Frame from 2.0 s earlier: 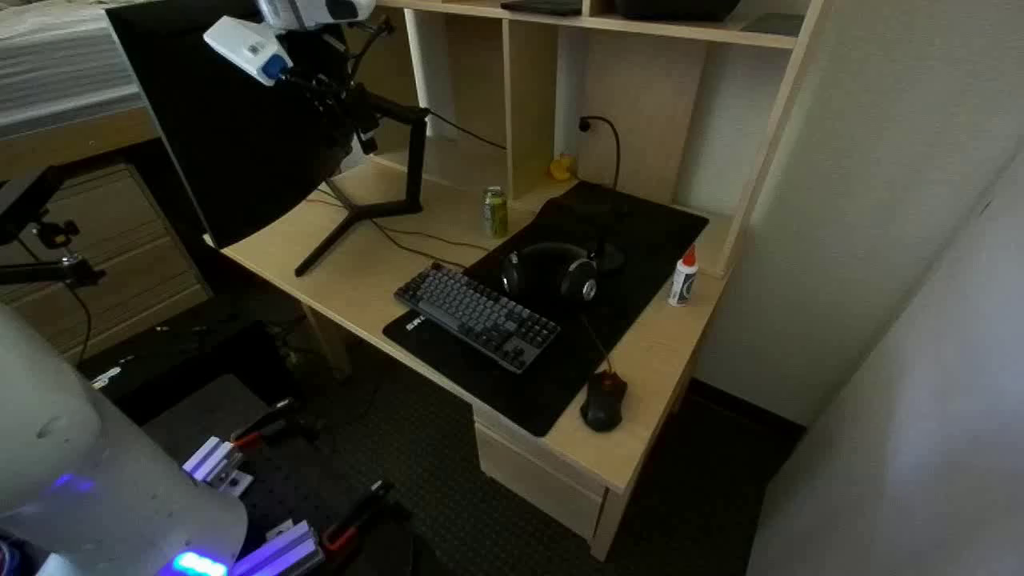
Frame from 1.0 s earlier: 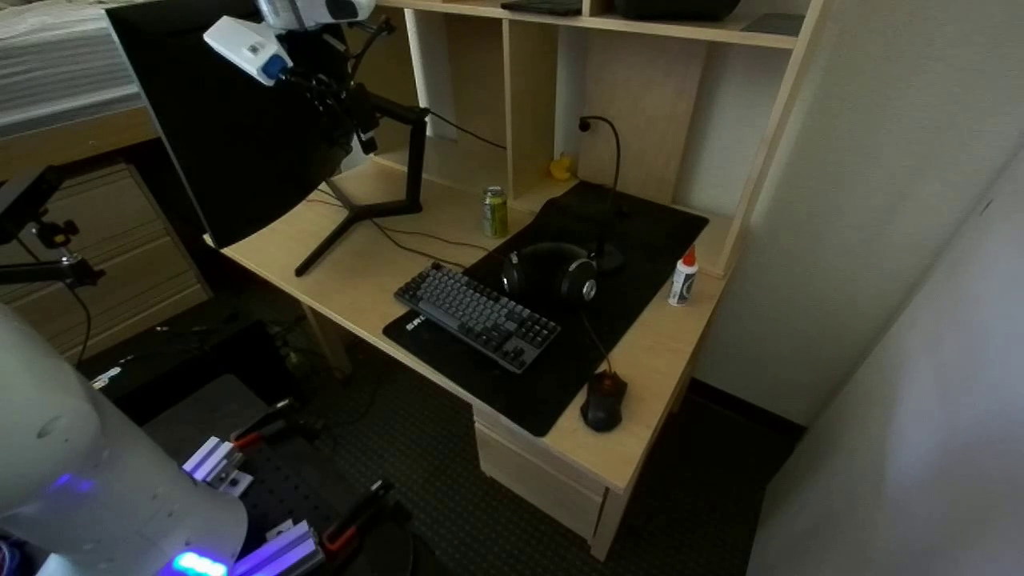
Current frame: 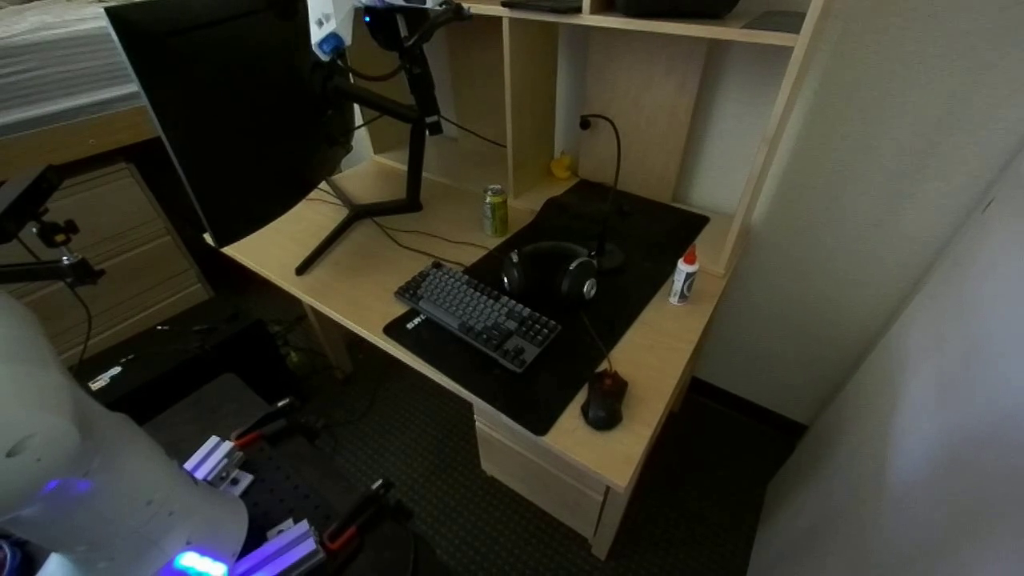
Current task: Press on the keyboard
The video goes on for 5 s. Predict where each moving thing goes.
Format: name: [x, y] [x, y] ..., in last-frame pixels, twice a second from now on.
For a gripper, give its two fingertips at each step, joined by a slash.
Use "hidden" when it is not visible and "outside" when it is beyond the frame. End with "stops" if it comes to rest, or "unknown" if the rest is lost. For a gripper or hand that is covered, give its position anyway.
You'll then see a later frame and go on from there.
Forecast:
gripper: [439, 131]/[427, 99] [430, 184]/[423, 153] [423, 215]/[418, 184] [411, 237]/[400, 209] [412, 241]/[401, 213] [391, 174]/[373, 146] [383, 162]/[366, 134] [404, 204]/[392, 175] [408, 204]/[397, 175] [417, 212]/[408, 184] [423, 216]/[415, 187]

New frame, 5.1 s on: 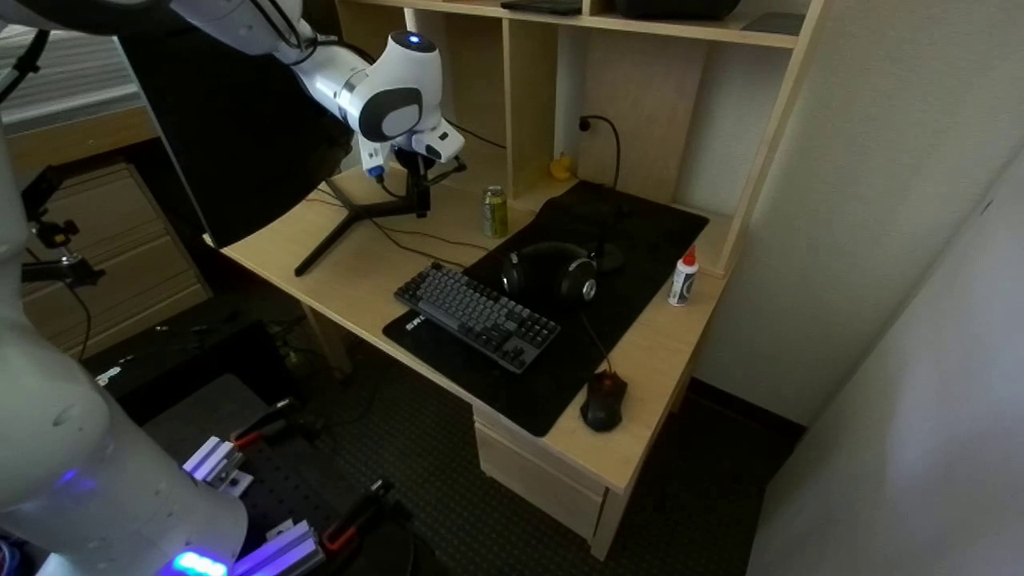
gripper: [423, 215]/[415, 187] [423, 215]/[416, 186] [422, 219]/[417, 192] [422, 225]/[422, 199] [422, 225]/[422, 199] [422, 225]/[422, 199] [429, 248]/[431, 222] [433, 253]/[436, 228] [433, 260]/[437, 236] stops

